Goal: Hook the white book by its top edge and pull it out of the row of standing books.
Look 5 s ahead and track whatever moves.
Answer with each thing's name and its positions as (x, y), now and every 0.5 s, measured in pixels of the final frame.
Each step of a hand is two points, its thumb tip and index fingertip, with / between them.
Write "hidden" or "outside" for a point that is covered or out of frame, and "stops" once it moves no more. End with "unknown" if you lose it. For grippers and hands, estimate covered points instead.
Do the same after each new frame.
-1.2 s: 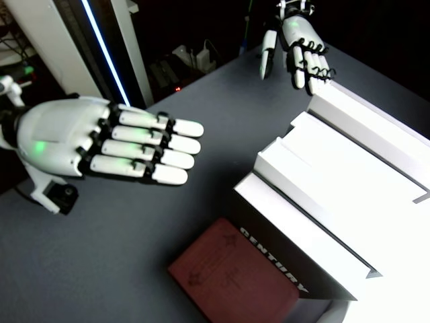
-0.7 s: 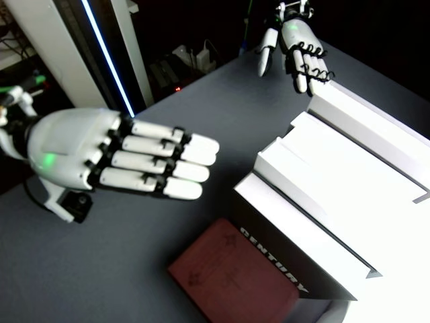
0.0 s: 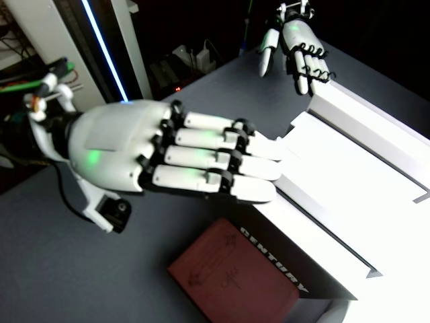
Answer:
white book: (309, 225) (309, 225) (309, 225) (309, 225) (309, 225) (309, 225) (305, 220) (280, 193) (257, 178) (244, 178) (235, 180)
left robot hand: (202, 136)/(281, 149) (216, 136)/(296, 147) (213, 134)/(292, 145) (223, 129)/(299, 138) (224, 131)/(299, 140) (222, 135)/(297, 144) (212, 121)/(290, 132) (176, 100)/(245, 108) (152, 86)/(204, 102) (140, 92)/(179, 116) (132, 110)/(161, 133)

